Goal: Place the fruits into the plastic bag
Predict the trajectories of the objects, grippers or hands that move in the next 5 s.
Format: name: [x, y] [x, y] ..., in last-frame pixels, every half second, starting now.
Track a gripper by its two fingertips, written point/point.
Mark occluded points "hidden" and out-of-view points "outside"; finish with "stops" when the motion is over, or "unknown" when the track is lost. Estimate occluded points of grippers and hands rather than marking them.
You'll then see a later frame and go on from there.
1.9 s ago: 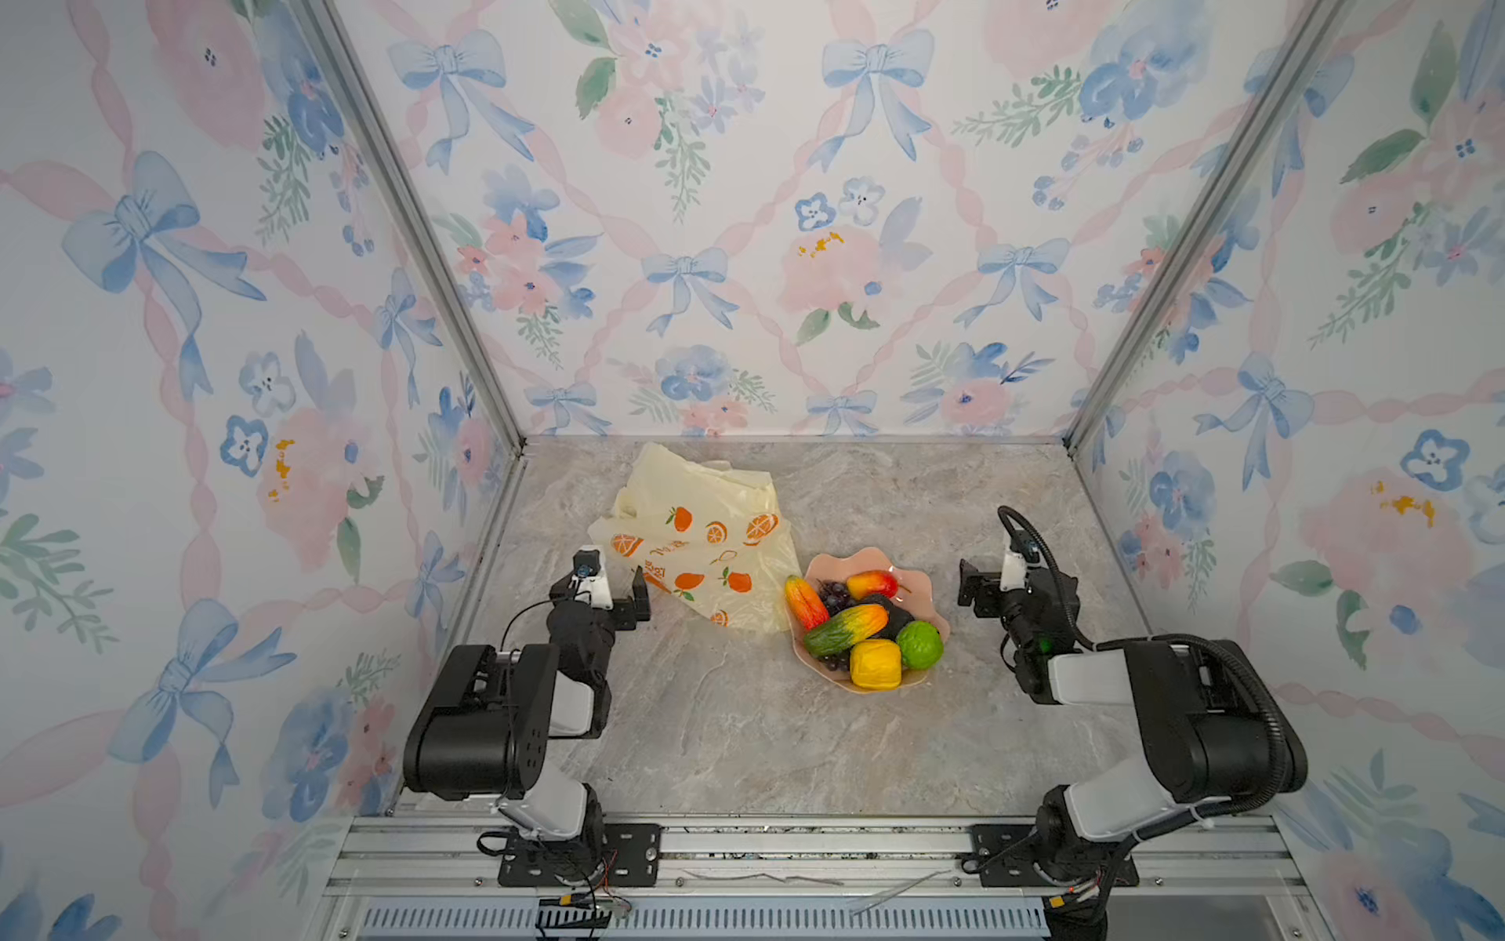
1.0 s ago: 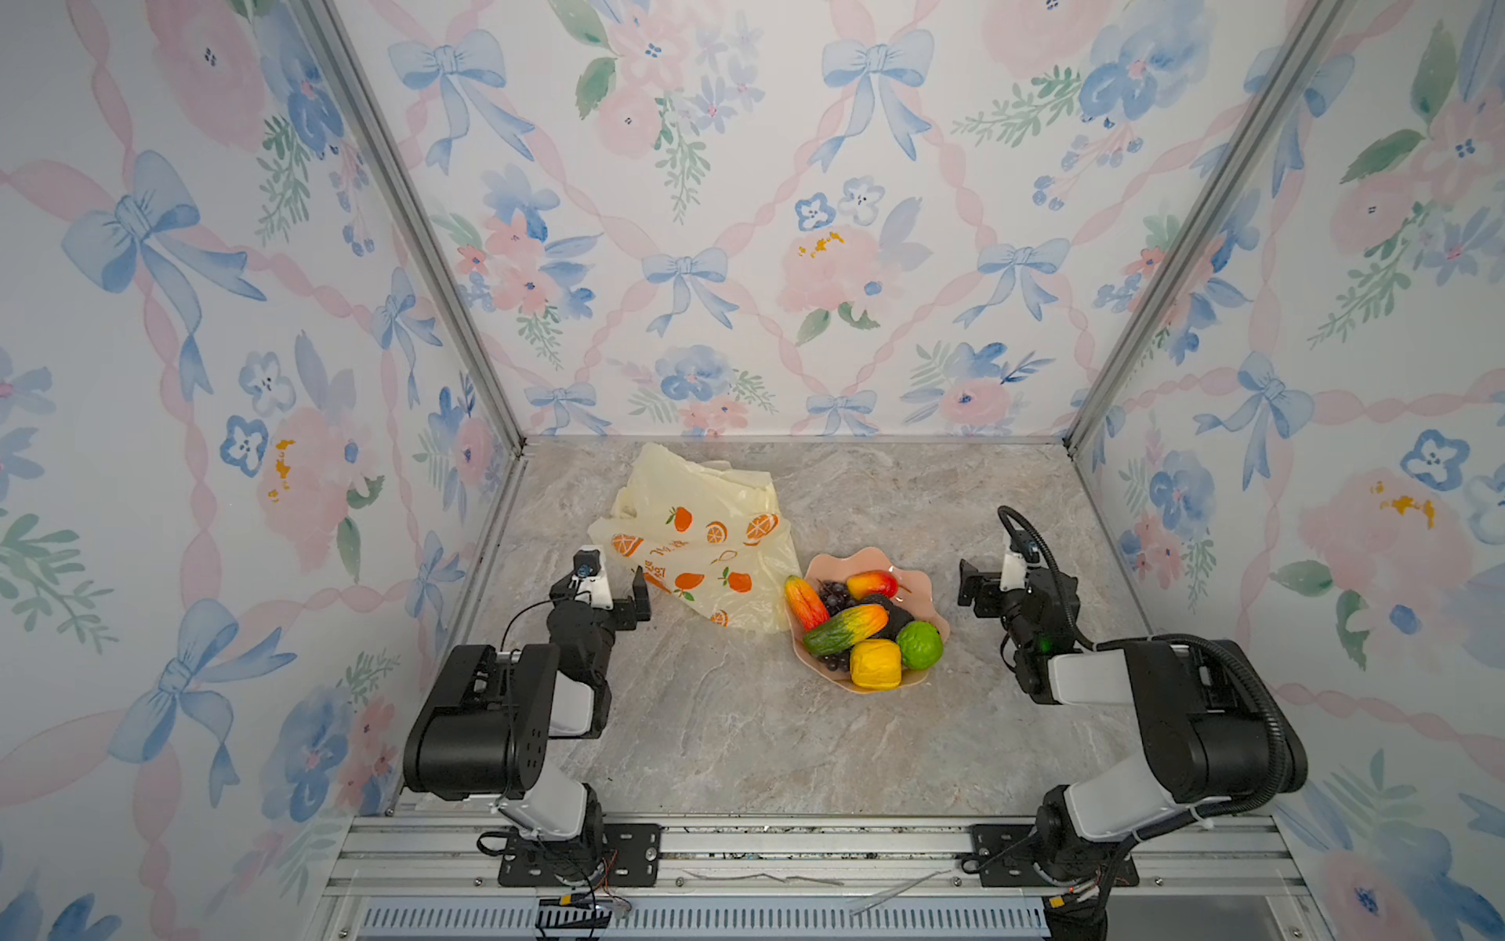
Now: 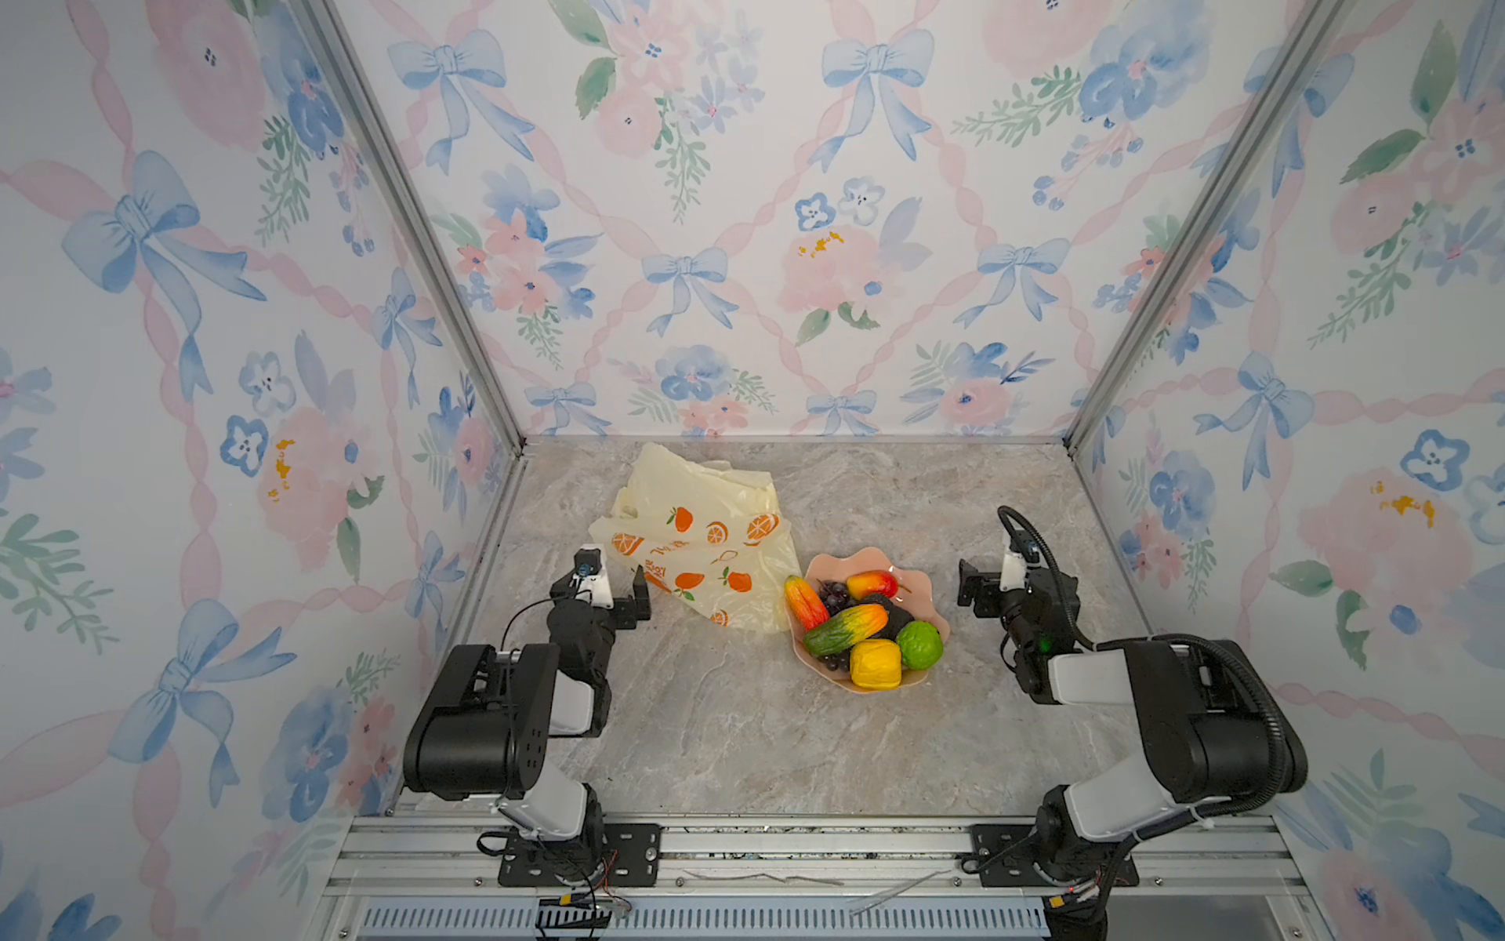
robot's left gripper: [584, 567]/[643, 568] [568, 562]/[629, 558] [541, 547]/[603, 528] [563, 542]/[620, 521] [675, 598]/[719, 587] [684, 622]/[729, 605] [697, 628]/[736, 604] [685, 613]/[723, 588] [679, 611]/[716, 584] [666, 605]/[703, 578] [661, 560]/[699, 535]
robot's right gripper: [962, 563]/[1017, 563] [975, 538]/[1033, 541] [997, 490]/[1054, 503] [999, 533]/[1051, 557] [965, 601]/[1007, 632] [950, 612]/[990, 646] [938, 616]/[977, 651] [926, 612]/[964, 645] [905, 595]/[942, 629] [877, 568]/[911, 598] [879, 558]/[914, 588]

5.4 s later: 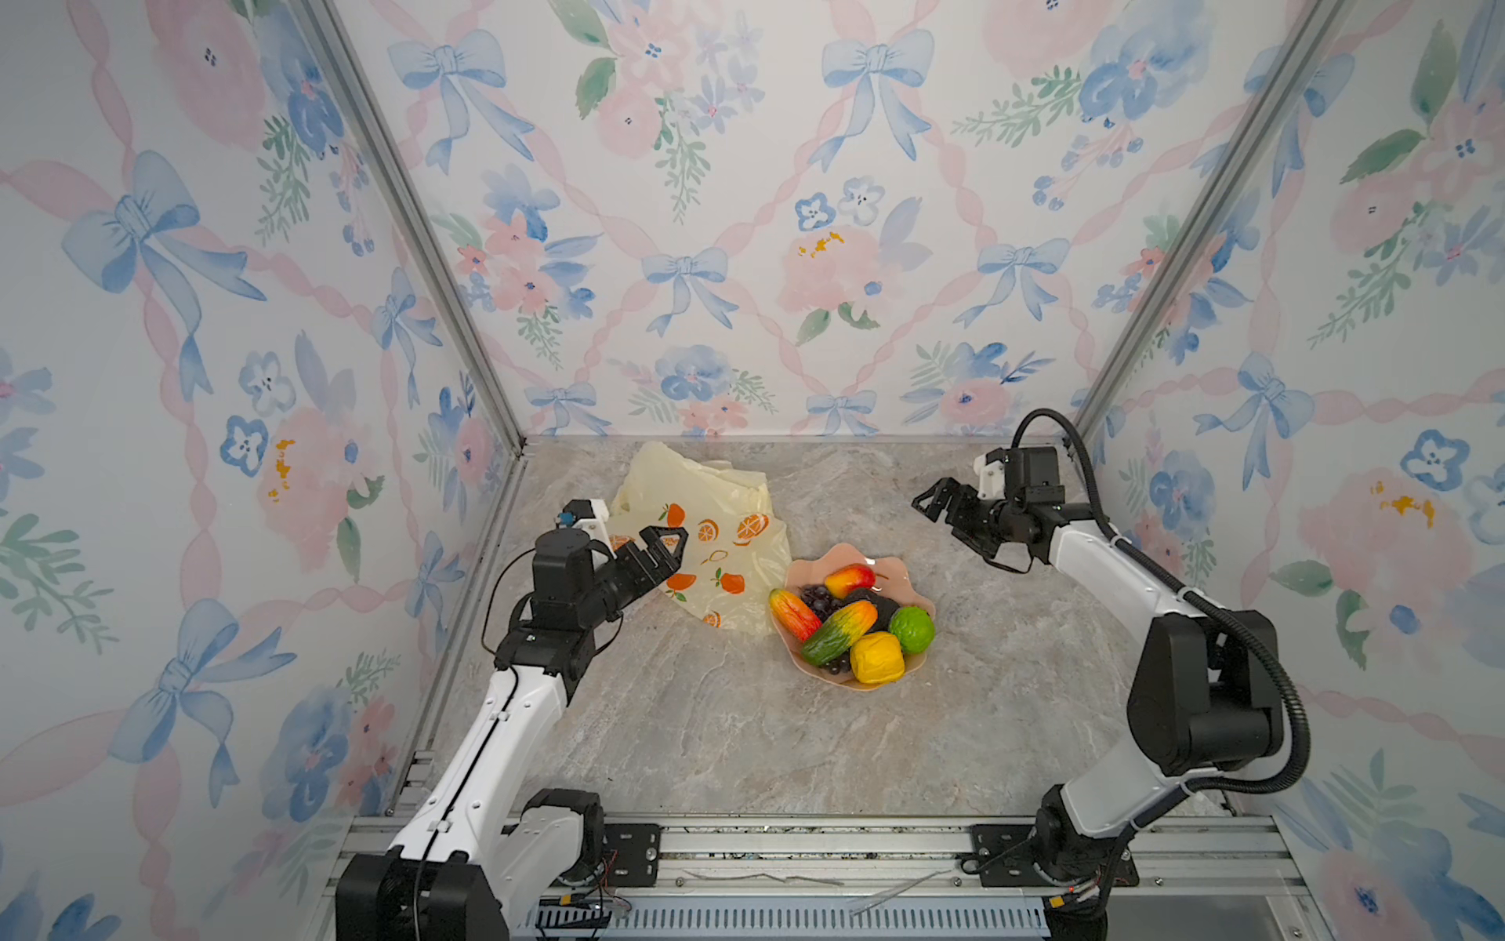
orange-print plastic bag: [696, 539] [696, 539] [695, 538] [693, 534] [696, 512] [715, 456] [823, 402] [877, 435] [883, 493] [860, 489] [844, 487]
robot's left gripper: [646, 560]/[684, 533] [629, 574]/[664, 546] [622, 588]/[656, 558] [616, 595]/[649, 565] [617, 600]/[649, 570] [622, 599]/[652, 571] [631, 597]/[656, 570] [665, 594]/[679, 566] [695, 567]/[695, 530] [698, 573]/[695, 535] [706, 576]/[696, 534]
robot's right gripper: [912, 504]/[950, 532] [791, 485]/[835, 494] [739, 525]/[790, 528] [733, 526]/[763, 529] [740, 522]/[742, 522] [763, 445]/[764, 445] [922, 434]/[923, 433] [973, 453]/[973, 452] [948, 464]/[948, 463] [926, 463]/[926, 462] [912, 448]/[912, 447]

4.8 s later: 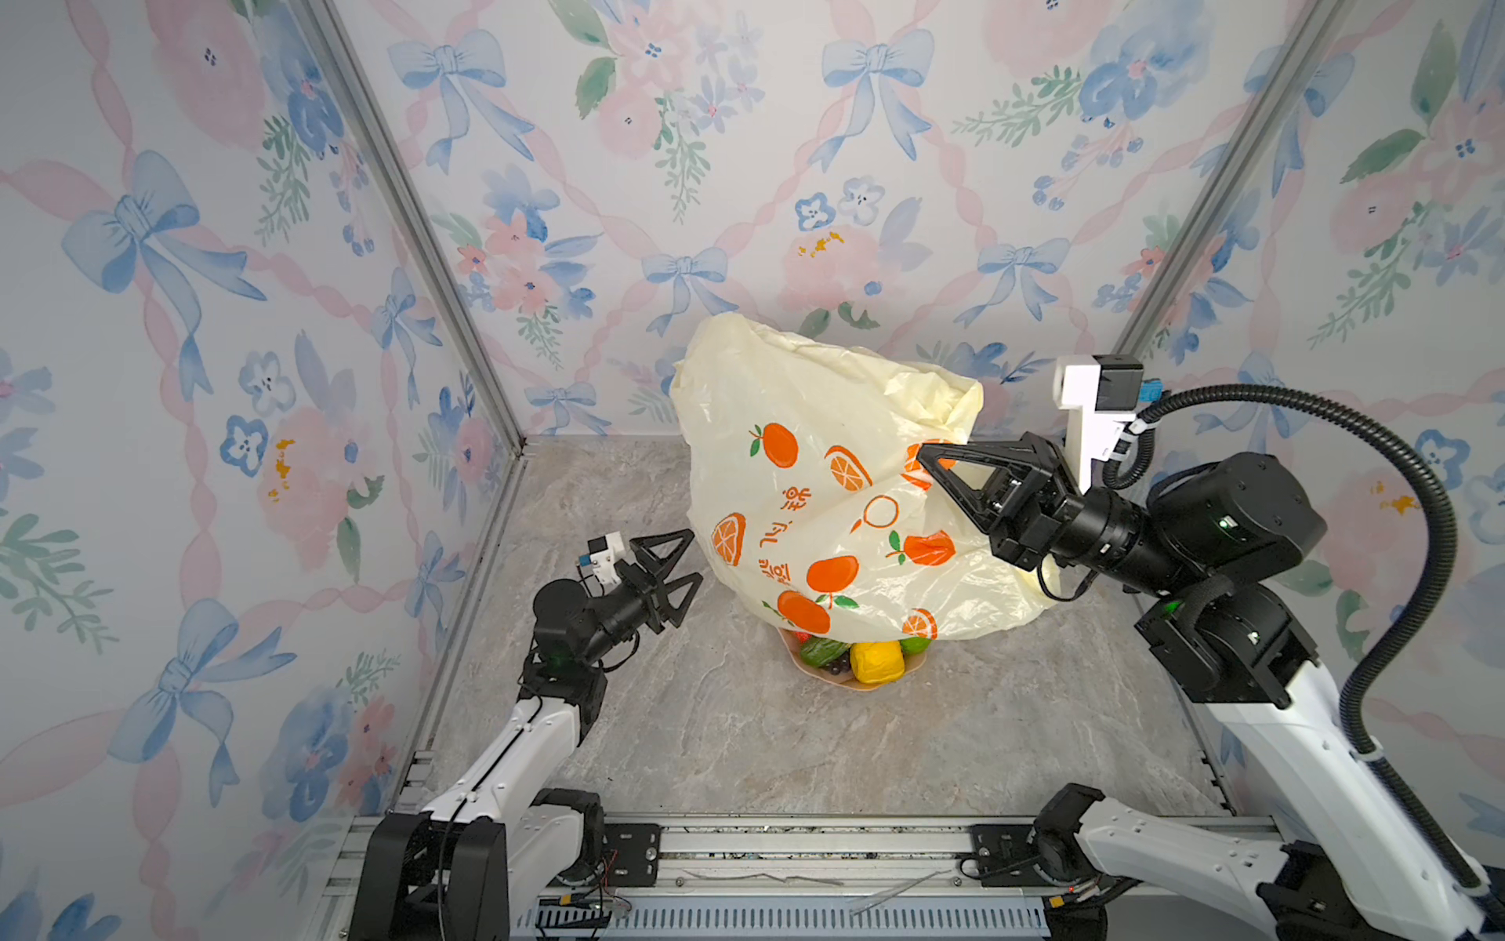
orange-print plastic bag: [847, 487] [839, 487] [833, 491] [814, 494] [740, 489] [670, 516] [680, 596] [682, 616] stops
robot's left gripper: [699, 576]/[692, 535] [734, 579]/[723, 535] [761, 596]/[749, 552] [748, 569]/[748, 567] [616, 430]/[617, 429] [689, 412]/[692, 412] [713, 473]/[716, 473] [715, 489]/[718, 489] [713, 492]/[715, 492] stops
robot's right gripper: [920, 451]/[920, 449] [911, 447]/[911, 445] [909, 448]/[909, 447] [921, 466]/[921, 464] [894, 510]/[916, 477] [896, 520]/[927, 492] [824, 577]/[866, 586] [827, 649]/[869, 684] [792, 677]/[828, 727] [779, 679]/[802, 721] [793, 689]/[794, 691]

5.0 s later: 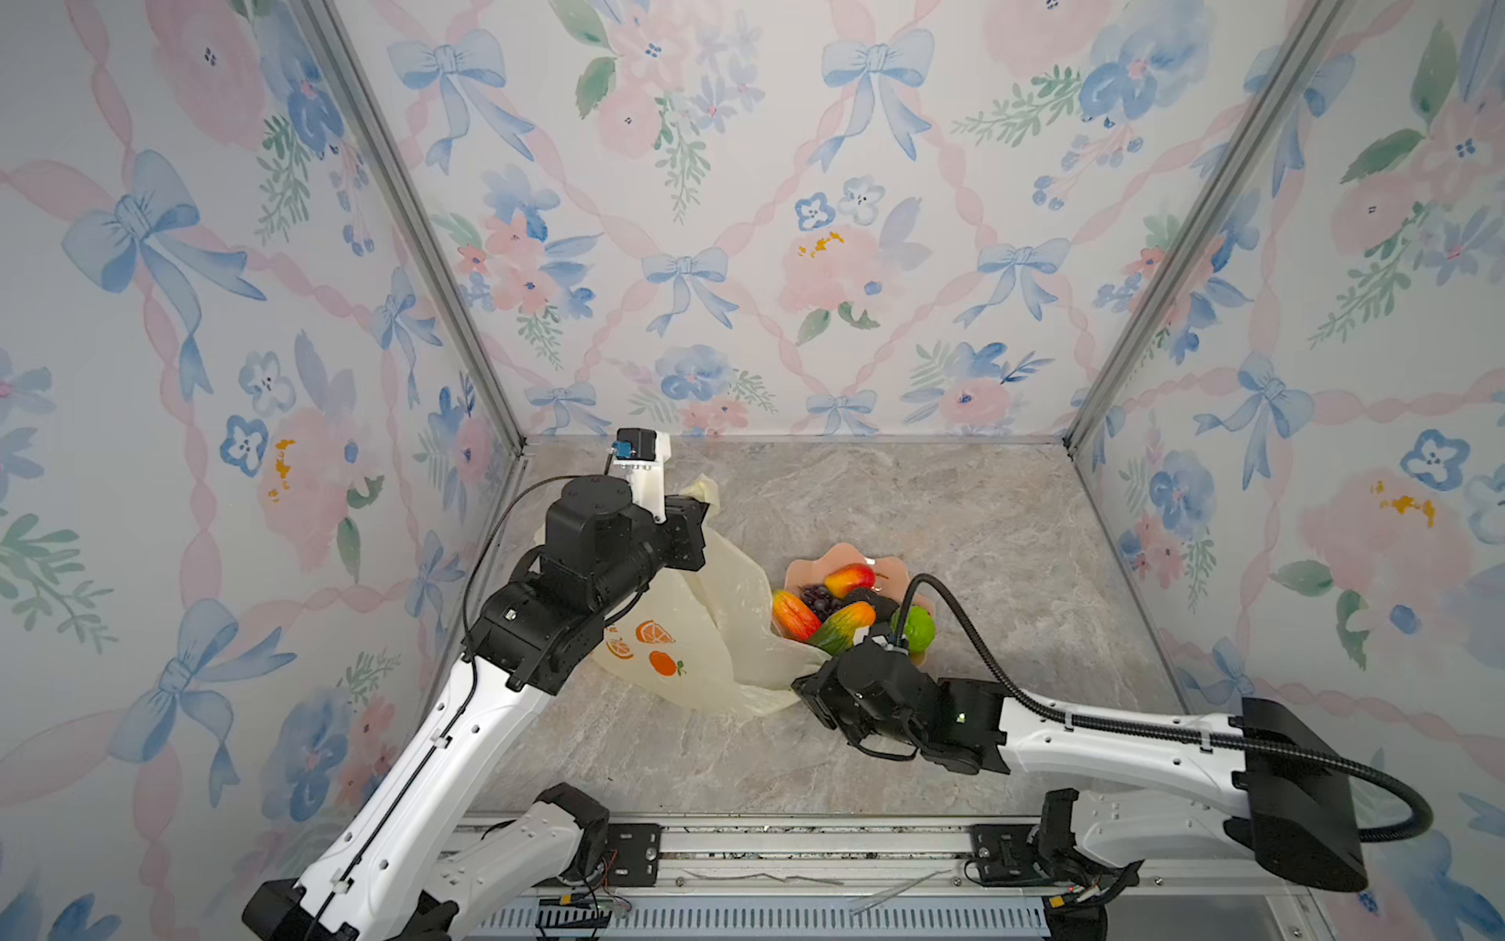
orange-print plastic bag: [687, 619] [684, 581] [717, 423] [749, 384] [735, 483] [726, 491] [736, 408] [701, 342] [671, 477] [671, 532] [669, 542]
robot's left gripper: [705, 499]/[708, 499] [630, 502]/[634, 502] [598, 349]/[602, 349] [633, 491]/[636, 491] [607, 472]/[611, 472] [586, 442]/[589, 442] [629, 382]/[632, 381] [525, 403]/[529, 403] [614, 566]/[617, 566] [602, 601]/[634, 593] [589, 598]/[648, 580]
robot's right gripper: [794, 684]/[795, 686] [780, 522]/[782, 522] [787, 308]/[789, 307] [846, 449]/[847, 449] [831, 436]/[832, 435] [844, 406]/[846, 406] [810, 339]/[812, 338] [870, 343]/[872, 342] [789, 522]/[790, 522] [786, 508]/[787, 508] [774, 511]/[775, 511]

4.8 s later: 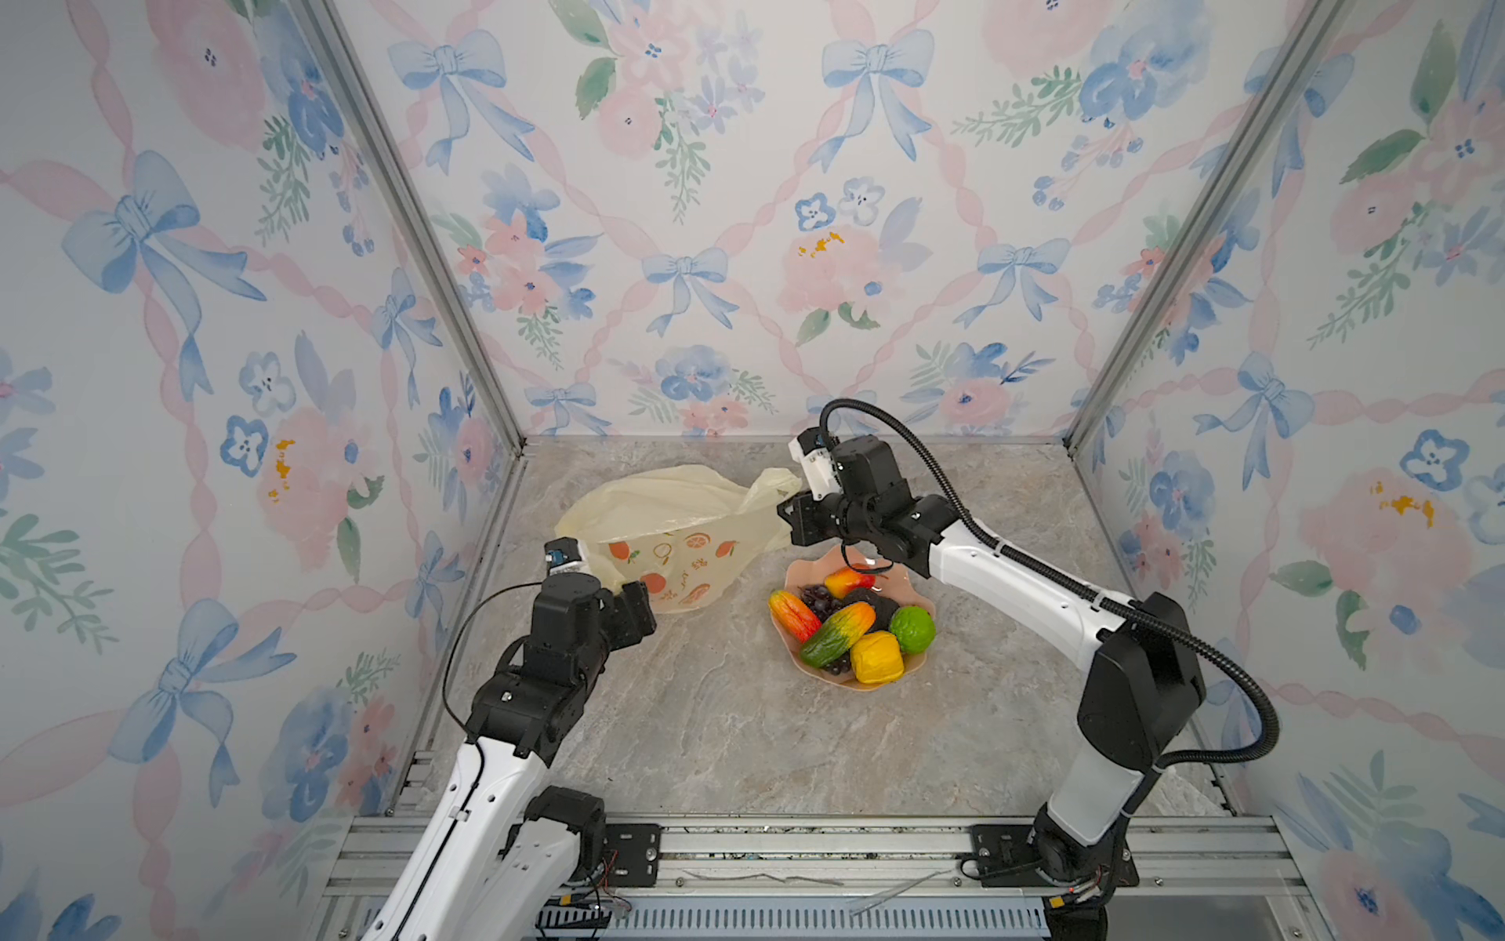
orange-print plastic bag: [673, 534] [663, 555] [670, 565] [669, 562] [667, 560] [670, 559] [688, 554] [700, 550] stops
robot's left gripper: [590, 603]/[644, 587] [588, 602]/[648, 585] [622, 672]/[673, 658] [643, 682]/[690, 668] [679, 670]/[690, 667] [650, 619]/[652, 618] [688, 632]/[690, 631] [716, 624]/[718, 623] stops
robot's right gripper: [777, 510]/[778, 510] [774, 516]/[775, 516] [764, 509]/[765, 508] [758, 515]/[759, 515] [752, 519]/[753, 519] [785, 477]/[786, 477] [811, 477]/[848, 475] [874, 561]/[925, 558] [856, 657]/[916, 646] [854, 611]/[915, 619] [907, 620]/[967, 634]

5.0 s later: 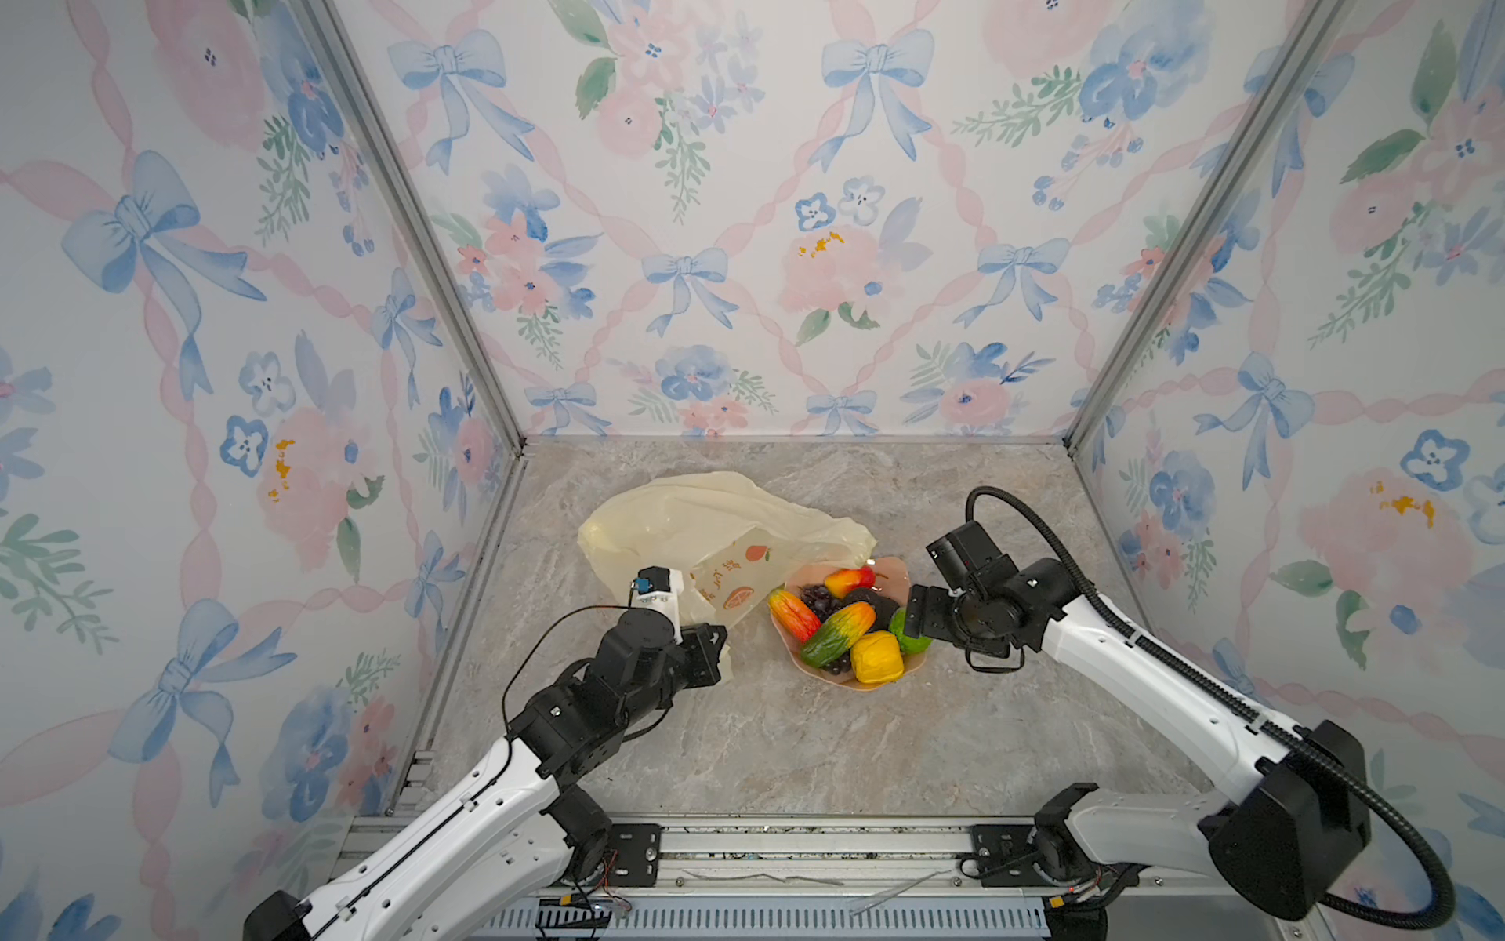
orange-print plastic bag: [703, 548] [703, 548] [703, 548] [703, 548] [703, 550] [703, 550] [700, 554] [696, 555] [688, 551] [681, 552] [674, 557]
round green fruit: [910, 628] [910, 628] [910, 628] [914, 619] [926, 586] [886, 558] [792, 583] [724, 583] [703, 574] [687, 570] [671, 567]
robot's right gripper: [909, 620]/[968, 634] [890, 622]/[947, 634] [892, 623]/[935, 632] [899, 614]/[936, 622] [920, 582]/[955, 593] [880, 548]/[900, 560] [778, 593]/[802, 601] [713, 580]/[738, 587] [697, 578]/[723, 588] [699, 573]/[724, 585] [684, 557]/[721, 577]

